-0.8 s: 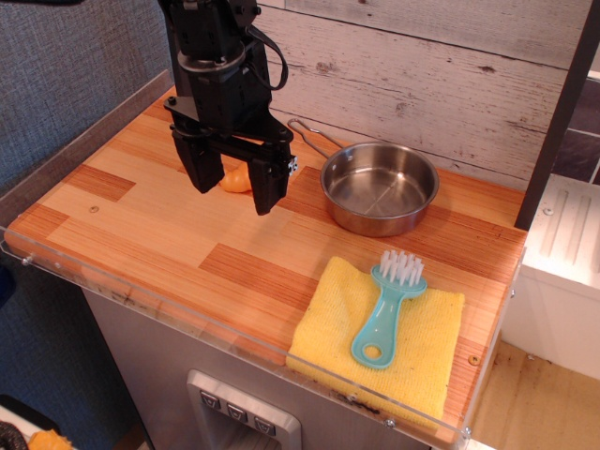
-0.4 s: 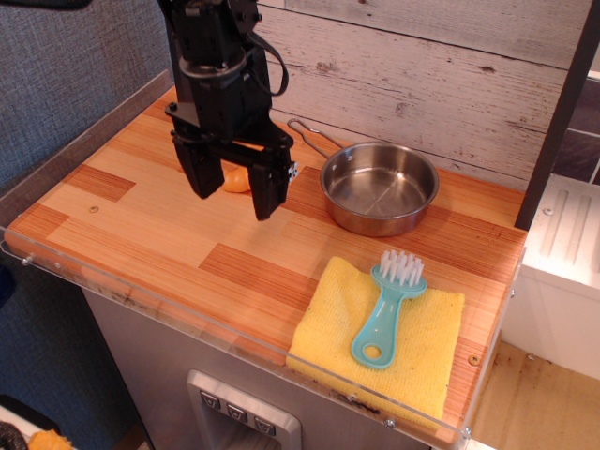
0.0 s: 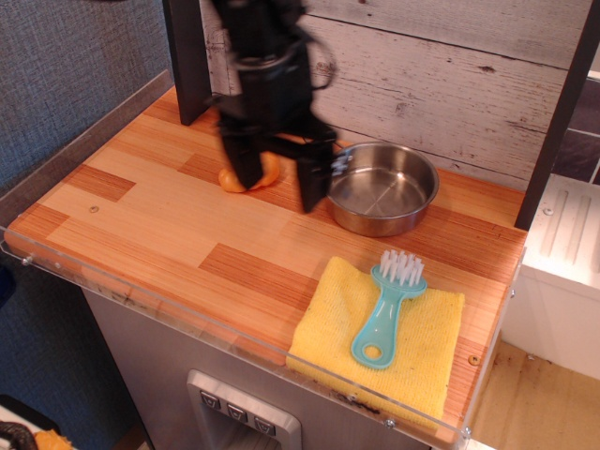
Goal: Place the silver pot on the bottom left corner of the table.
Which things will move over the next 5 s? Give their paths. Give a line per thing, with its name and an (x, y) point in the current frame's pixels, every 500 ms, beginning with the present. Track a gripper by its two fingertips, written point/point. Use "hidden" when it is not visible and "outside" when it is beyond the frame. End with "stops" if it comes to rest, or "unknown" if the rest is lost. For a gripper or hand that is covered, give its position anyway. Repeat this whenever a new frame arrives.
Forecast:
silver pot: (377, 186) (377, 186) (377, 186) (375, 184) (379, 188) (348, 162) (245, 175) (151, 200) (148, 214) (145, 224) (149, 227)
black robot gripper: (250, 186)/(309, 209) (313, 196)/(365, 220) (375, 207)/(420, 230) (405, 217)/(428, 232) (413, 220)/(429, 231) (387, 187)/(402, 195) (285, 195)/(301, 204) (193, 219)/(210, 228) (186, 239)/(203, 248) (183, 255)/(201, 264) (179, 248)/(224, 265)

